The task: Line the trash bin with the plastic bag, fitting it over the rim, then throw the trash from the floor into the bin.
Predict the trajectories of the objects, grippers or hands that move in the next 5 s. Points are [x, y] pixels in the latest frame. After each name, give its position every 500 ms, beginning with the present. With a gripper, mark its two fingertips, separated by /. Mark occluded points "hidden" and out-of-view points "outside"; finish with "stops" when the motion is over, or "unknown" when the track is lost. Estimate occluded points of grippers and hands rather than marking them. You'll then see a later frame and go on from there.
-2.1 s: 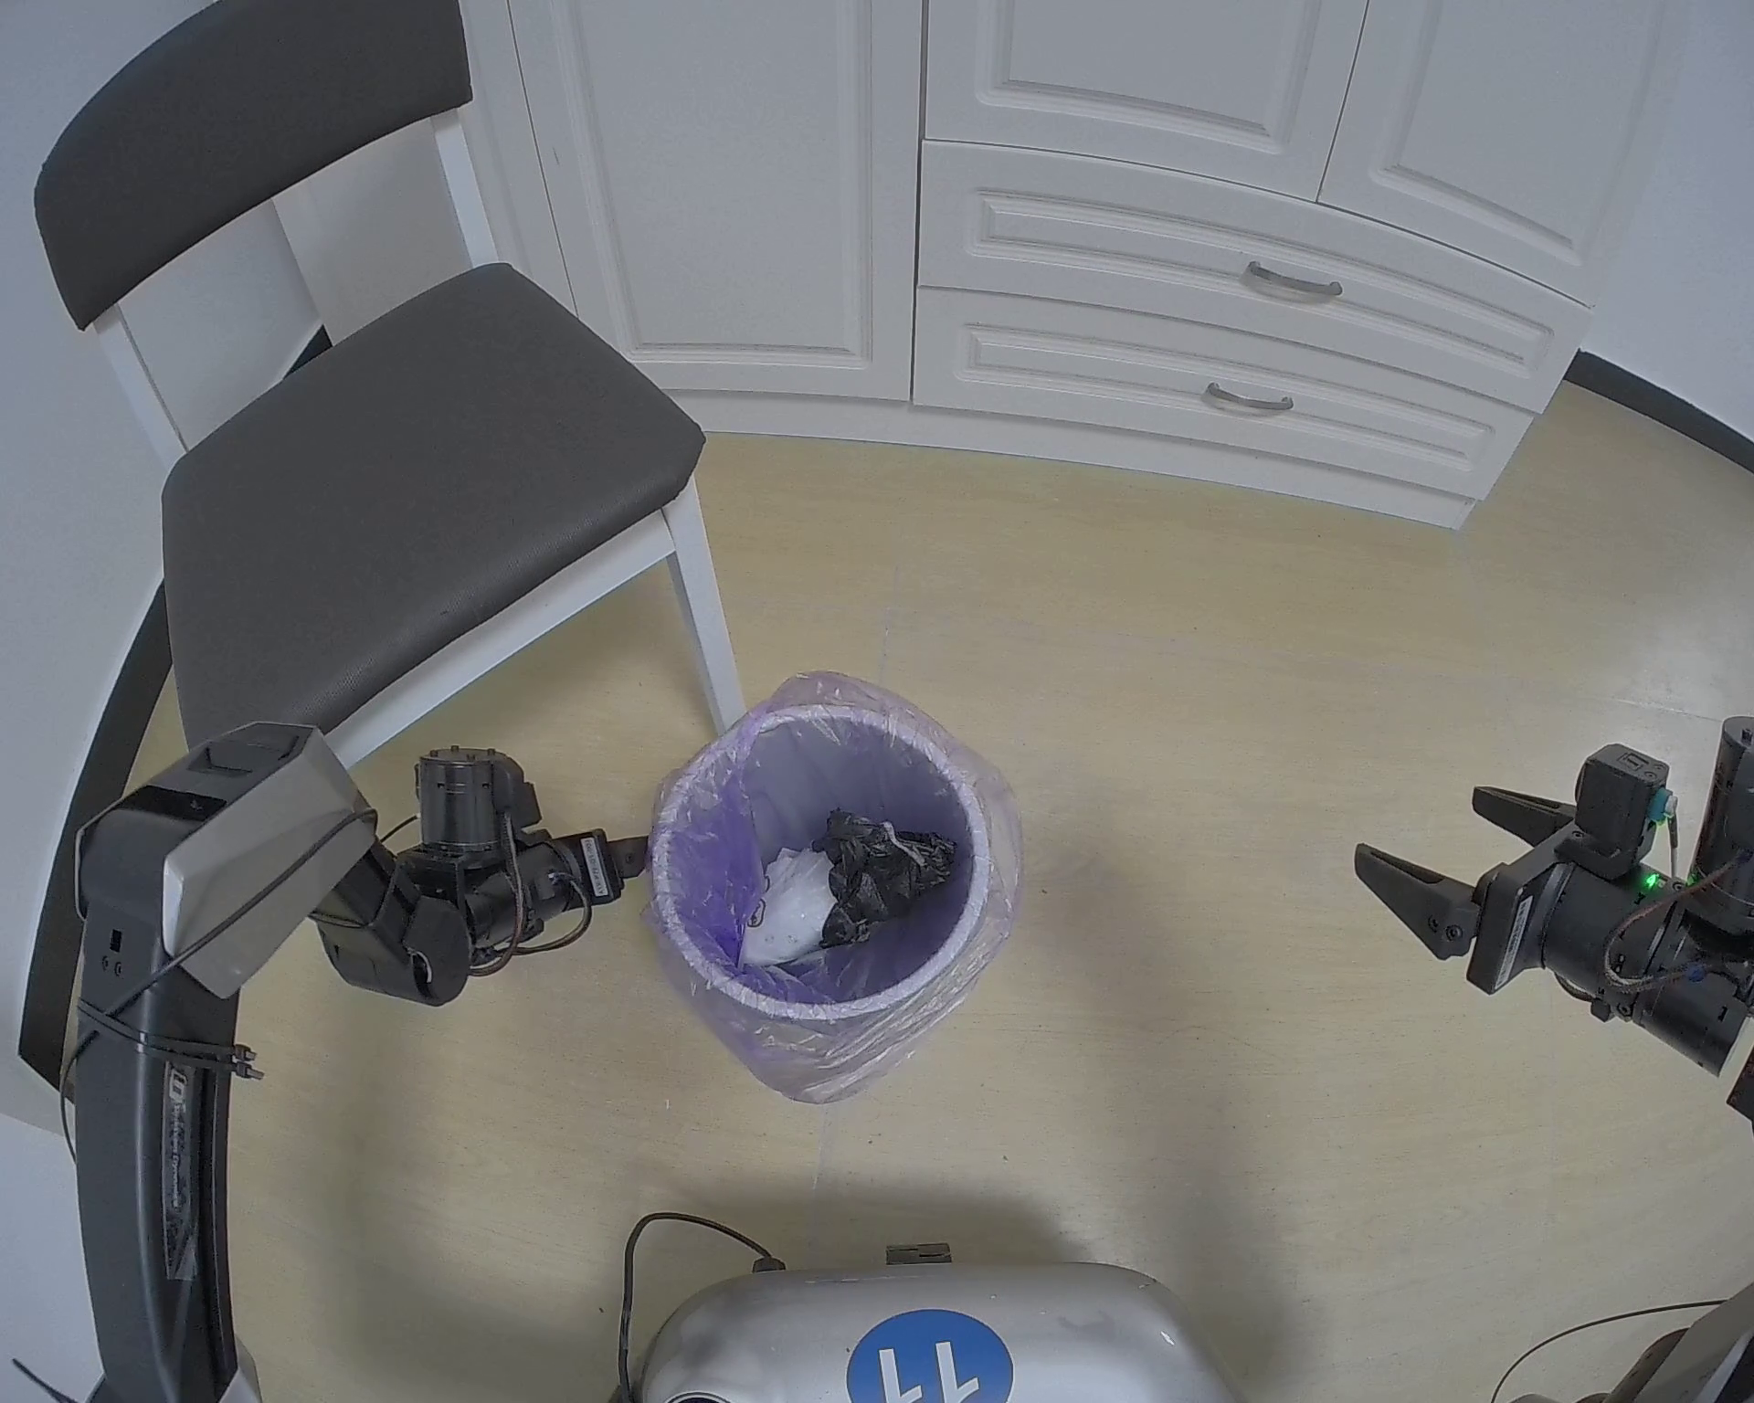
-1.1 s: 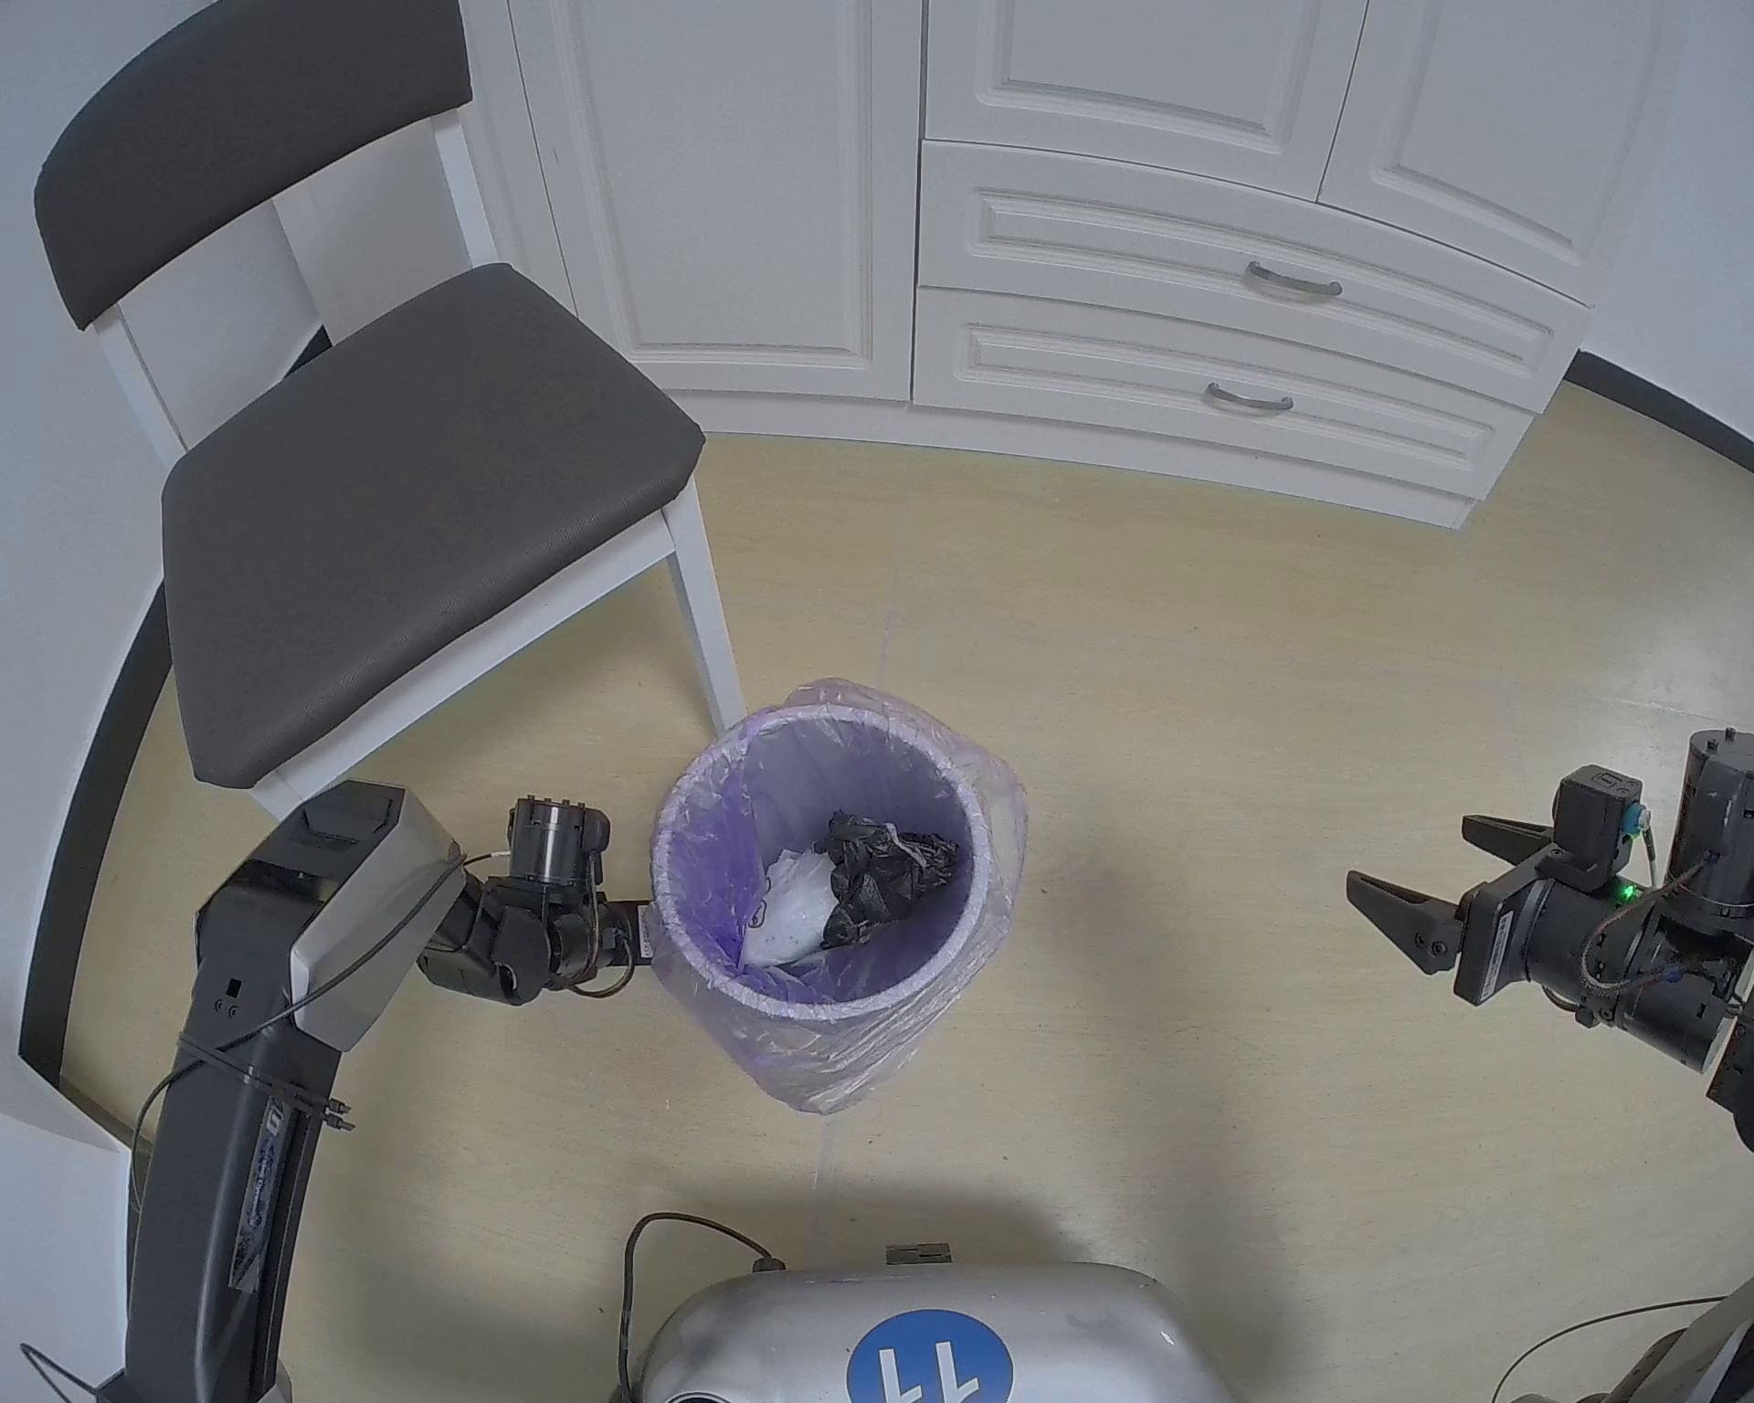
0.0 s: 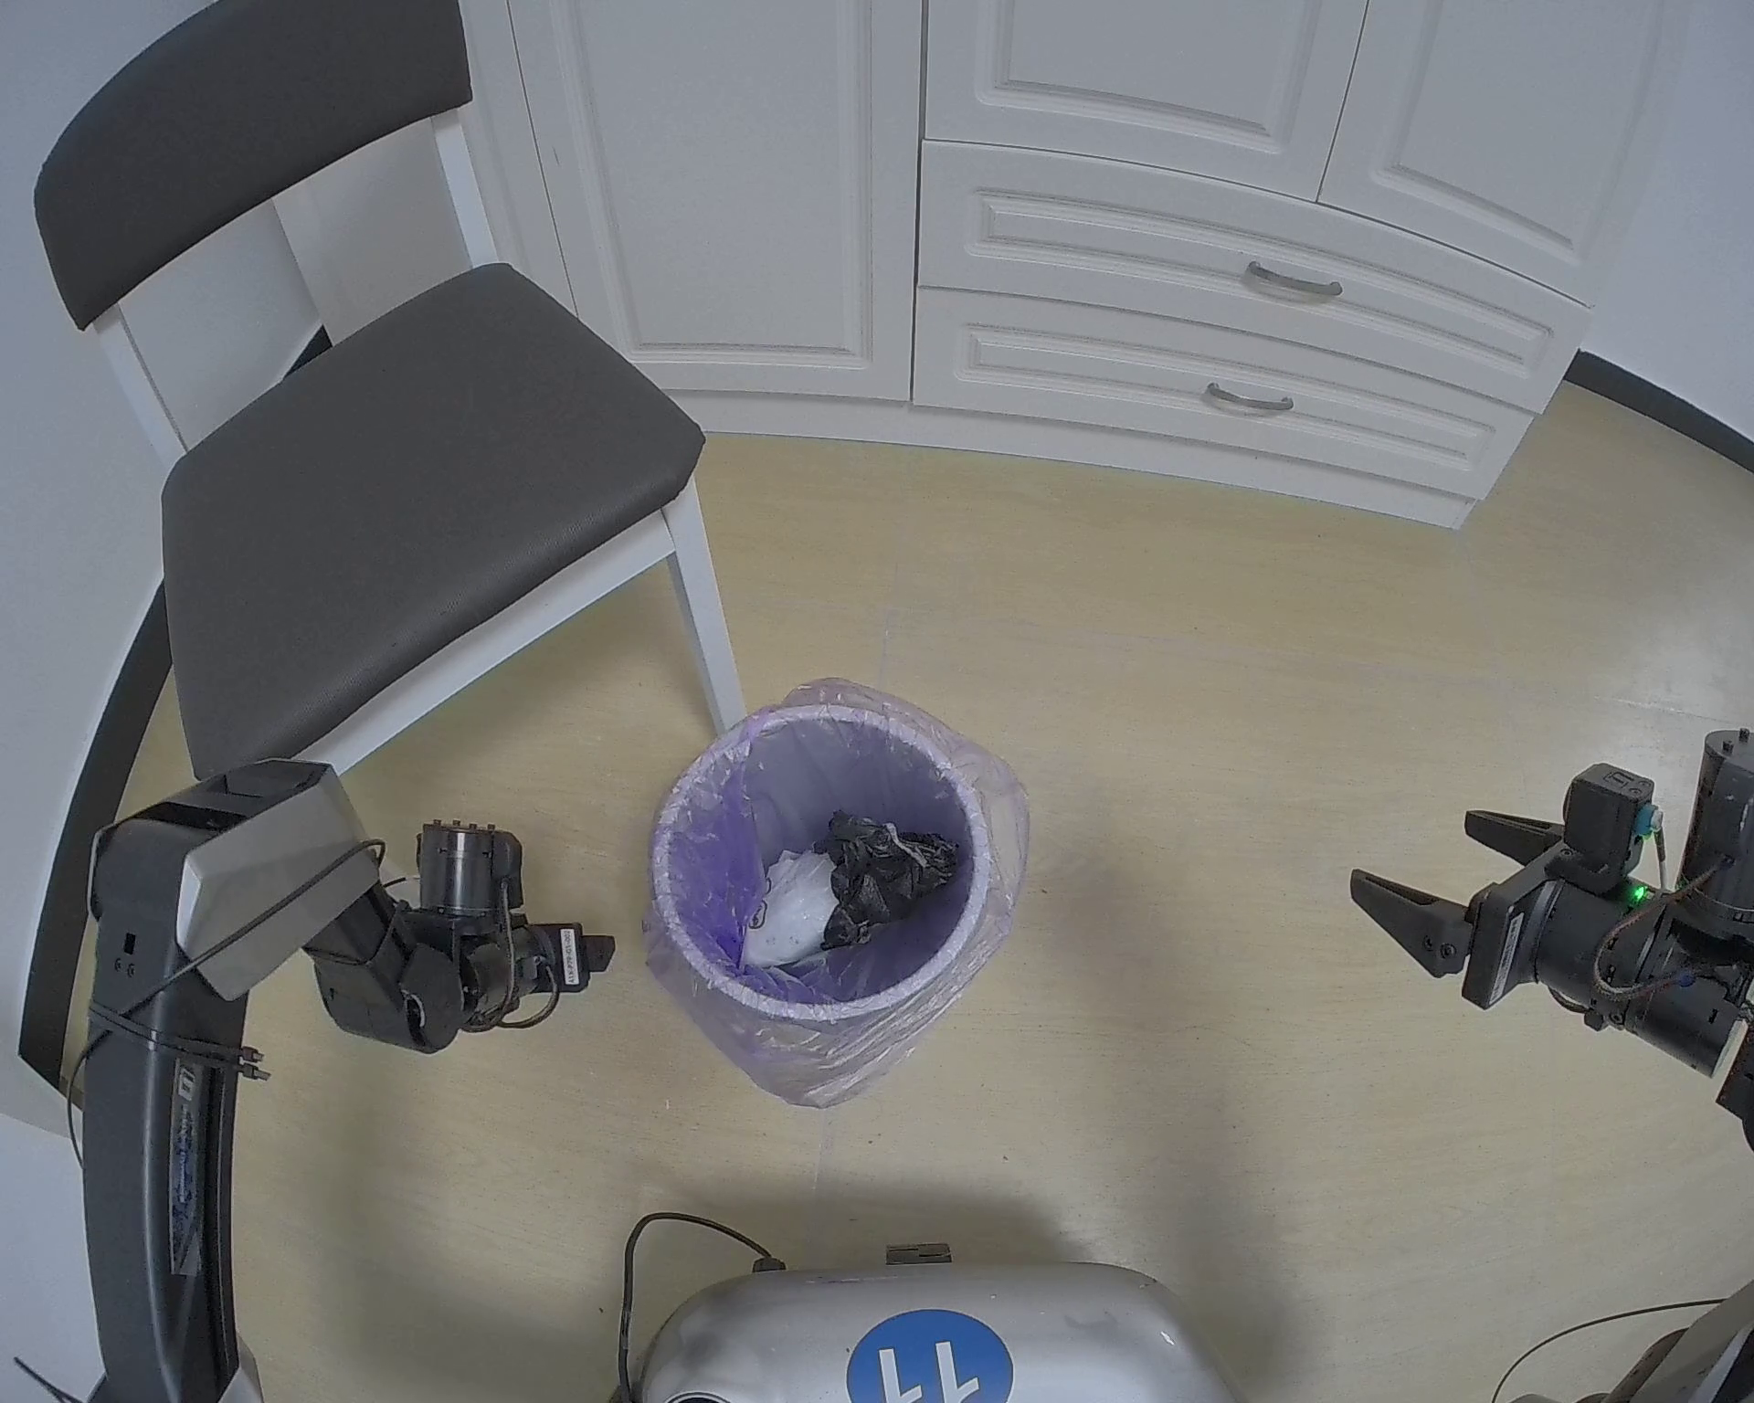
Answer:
purple plastic bag: [836, 885] [836, 885] [836, 885] [850, 869] [858, 860] [858, 860] [858, 860] [857, 860] stops
robot's left gripper: [502, 944]/[604, 942] [522, 941]/[620, 971] [592, 936]/[688, 973] [621, 914]/[715, 942] [631, 900]/[722, 932] [624, 904]/[715, 936] [596, 973]/[689, 1009] [577, 956]/[678, 997] [496, 874]/[597, 910] [461, 824]/[563, 860] [460, 819]/[562, 855]
robot's right gripper: [1362, 881]/[1470, 824] [1372, 871]/[1478, 812] [1375, 870]/[1481, 811] [1365, 887]/[1469, 830] [1355, 903]/[1460, 846] [1344, 925]/[1449, 865] [1318, 962]/[1424, 894] [1173, 1059]/[1285, 979] [963, 1059]/[1080, 991] [974, 989]/[1087, 947] [970, 940]/[1077, 920]

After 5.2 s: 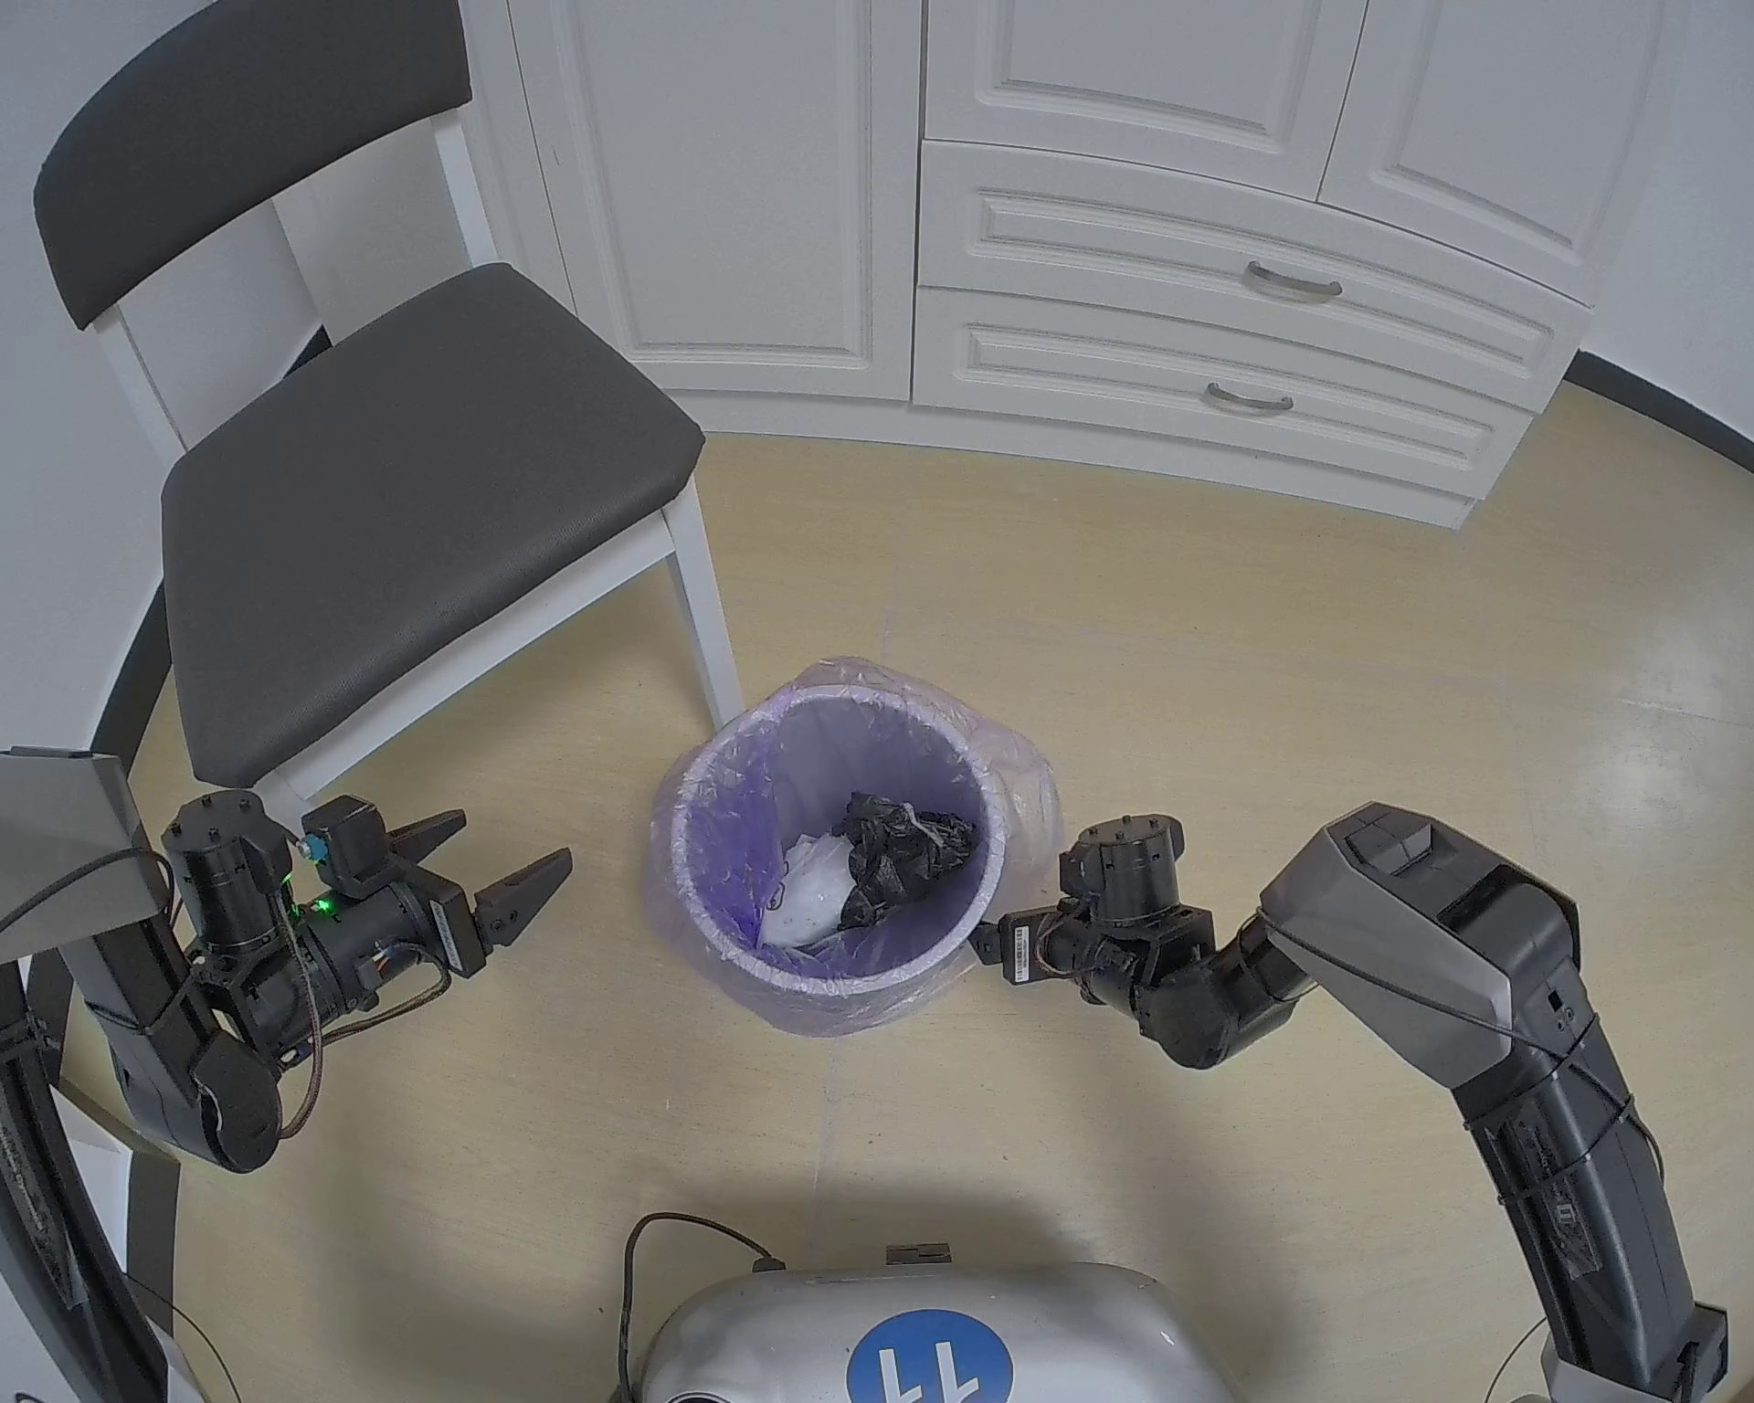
robot's left gripper: [460, 820]/[562, 855] [464, 828]/[566, 863] [468, 839]/[570, 876] [469, 849]/[571, 886] [475, 864]/[577, 901] [485, 886]/[587, 925] [434, 908]/[546, 955] [252, 863]/[367, 904] [126, 881]/[235, 911] outside/[81, 1055] outside/[32, 1276]
robot's right gripper: [973, 924]/[1077, 905] [983, 906]/[1082, 881] [1077, 904]/[1181, 877] [1068, 754]/[1174, 753] [1005, 853]/[1102, 853] [1048, 873]/[1146, 870] [1183, 857]/[1291, 844] [1429, 759]/[1543, 759] [1693, 743]/outside outside outside

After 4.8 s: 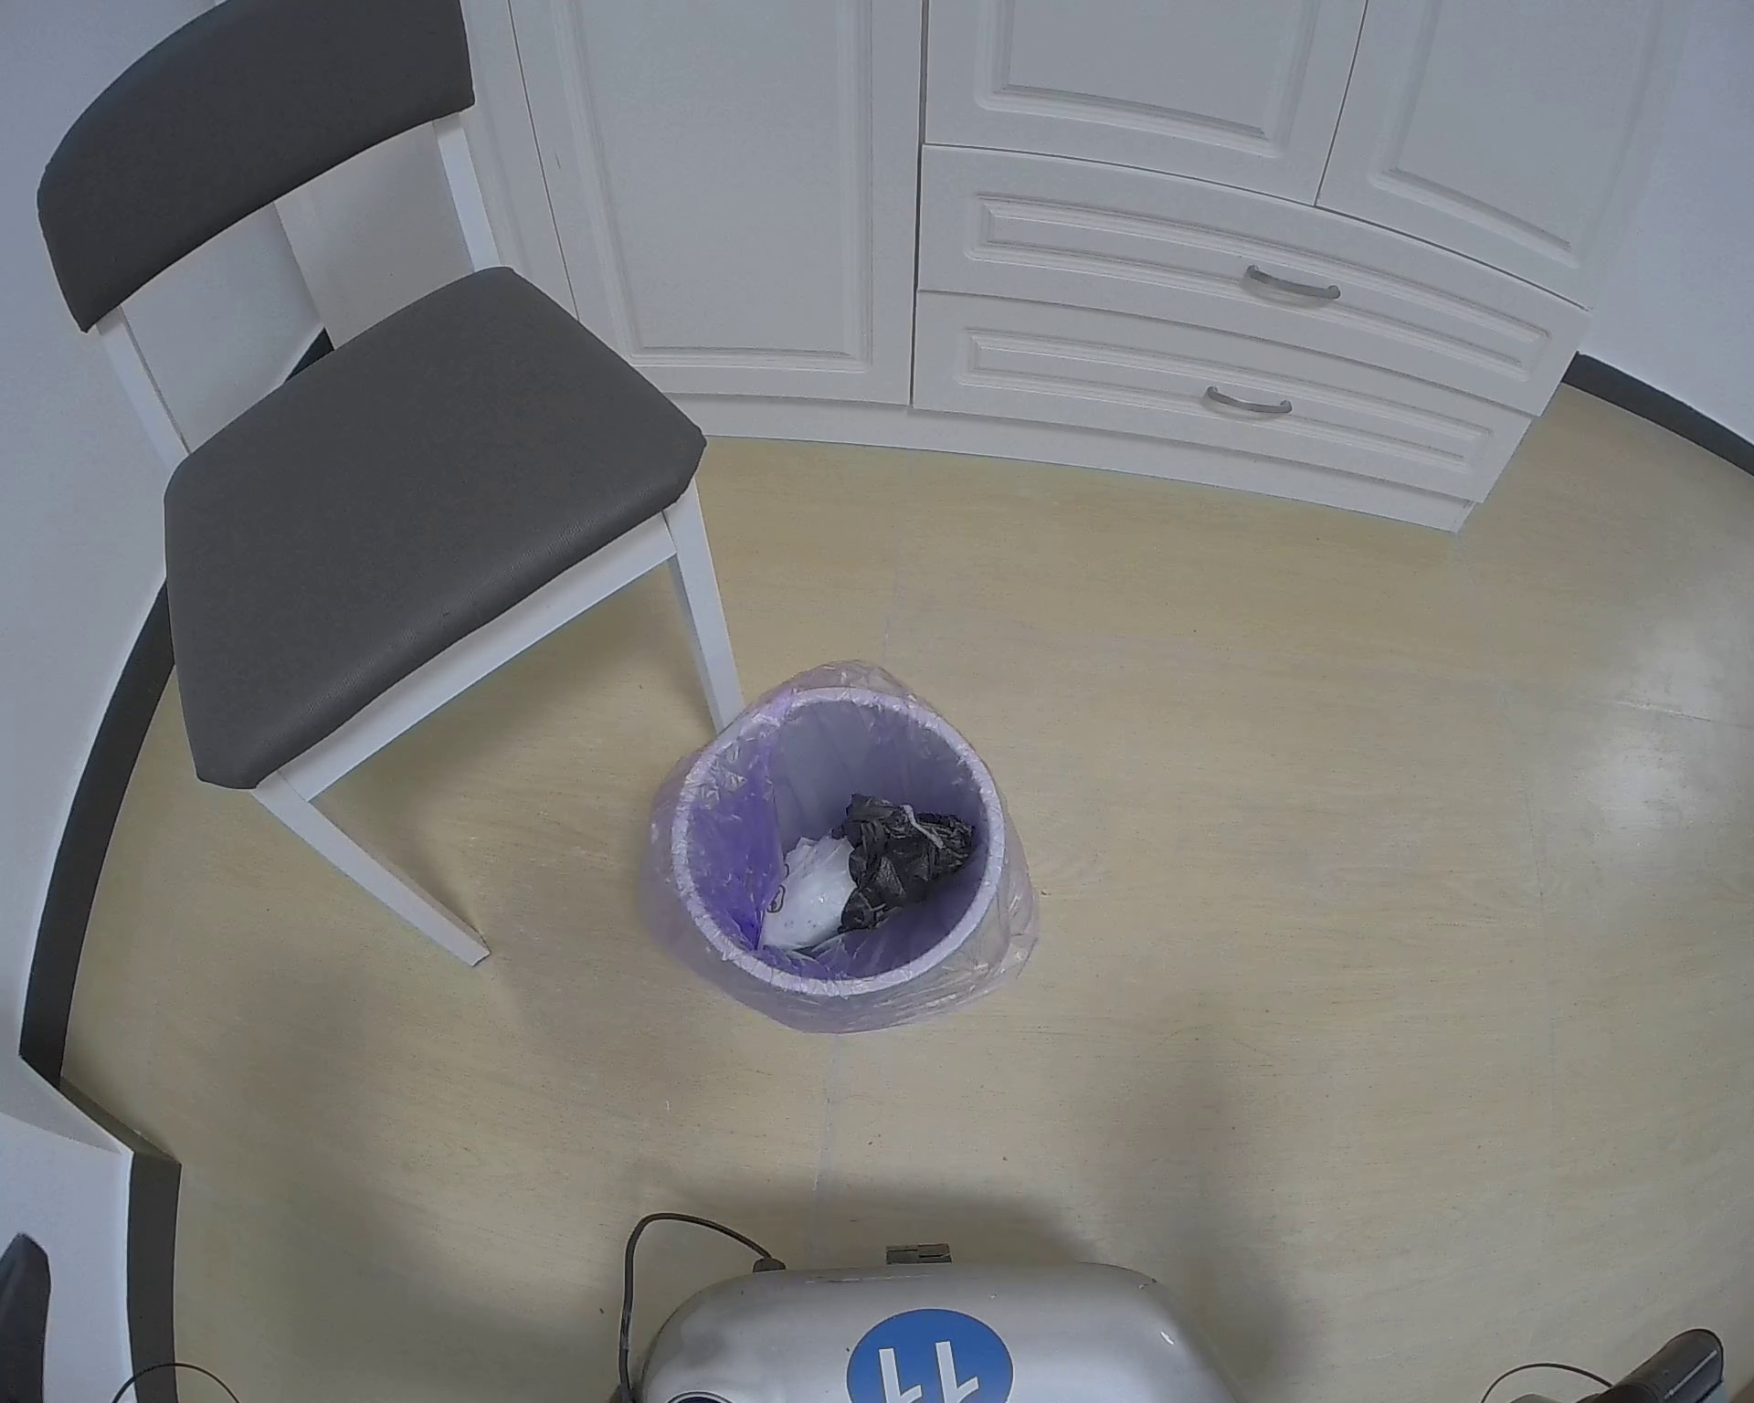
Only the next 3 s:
robot's left gripper: outside/[25, 1230] outside/[61, 1327] outside/[32, 1190] [44, 1139]/[170, 1217] [89, 1188]/[216, 1253] [77, 1175]/[203, 1240] [74, 1176]/[197, 1235]
robot's right gripper: outside outside outside [1660, 1166]/outside [1651, 1175]/[1746, 1107] [1627, 1202]/[1726, 1125] [1629, 1199]/[1724, 1132]

